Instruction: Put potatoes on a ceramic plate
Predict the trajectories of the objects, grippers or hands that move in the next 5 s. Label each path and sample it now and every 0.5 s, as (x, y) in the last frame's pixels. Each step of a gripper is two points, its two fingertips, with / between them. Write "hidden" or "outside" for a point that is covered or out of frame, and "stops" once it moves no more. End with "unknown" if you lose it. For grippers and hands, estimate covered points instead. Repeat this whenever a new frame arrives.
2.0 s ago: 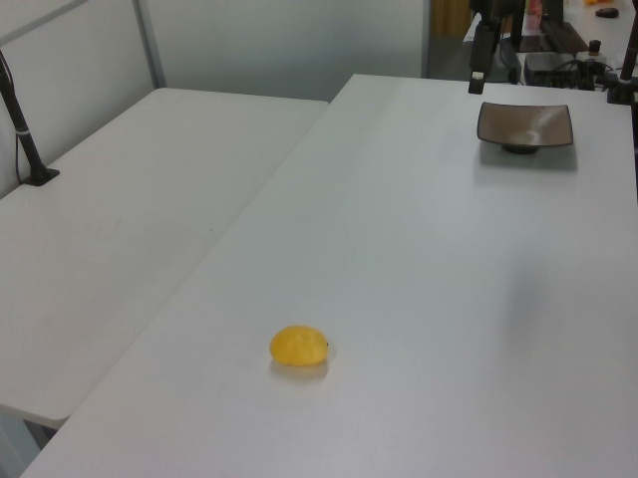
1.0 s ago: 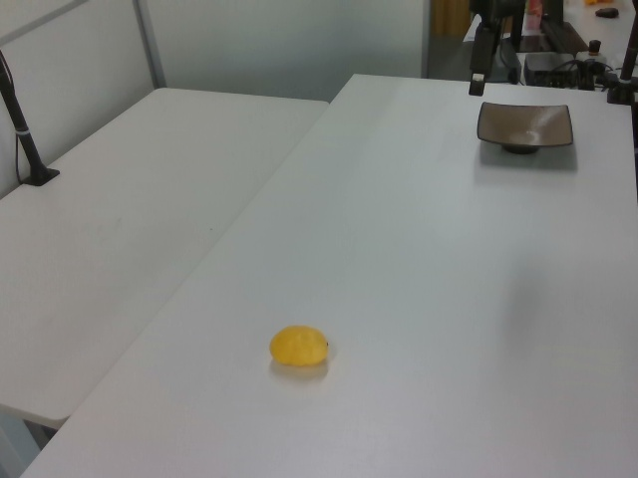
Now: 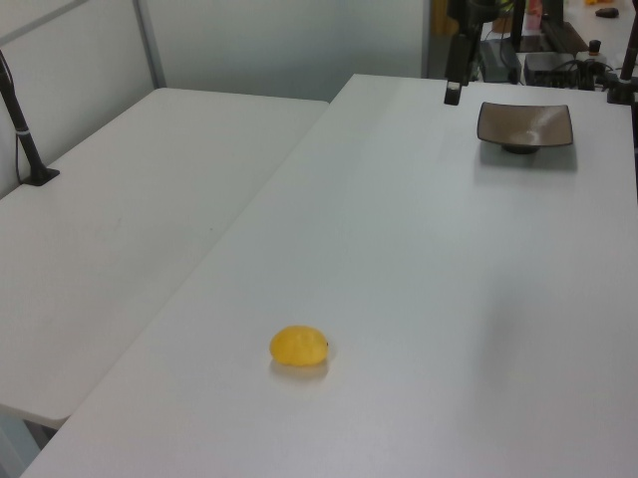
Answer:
gripper: (460, 88)/(451, 105) (422, 112)/(407, 130) (374, 161)/(353, 179) (340, 203)/(318, 224) (325, 250)/(310, 279) (317, 290)/(305, 324) (306, 307)/(295, 342) (301, 319)/(291, 355) (305, 334)/(296, 371) (303, 348)/(297, 374) (301, 345)/(296, 371)

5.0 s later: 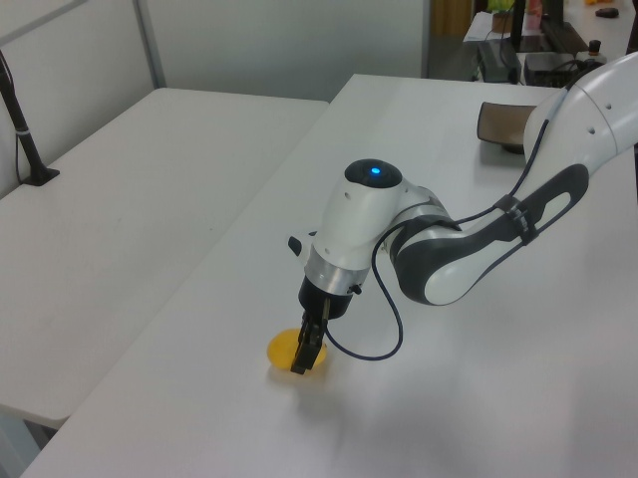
yellow potato: (296, 350) (309, 251) (364, 152) (439, 88) (480, 65) (513, 55) (527, 65) (517, 102) (521, 119) (528, 128) (529, 128)
gripper: (302, 346)/(296, 372) (309, 256)/(301, 278) (376, 148)/(367, 167) (450, 91)/(448, 104) (482, 68)/(482, 80) (518, 55)/(520, 65) (529, 69)/(530, 79) (521, 105)/(521, 116) (525, 120)/(525, 131) (527, 113)/(526, 129) (543, 61)/(537, 76)

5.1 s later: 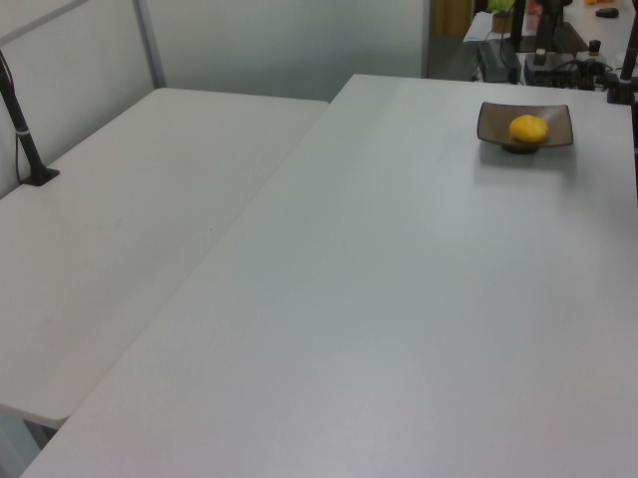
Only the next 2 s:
gripper: (546, 49)/(539, 64) (561, 12)/(553, 25) (529, 33)/(518, 48) (505, 59)/(498, 75) (481, 69)/(475, 85)

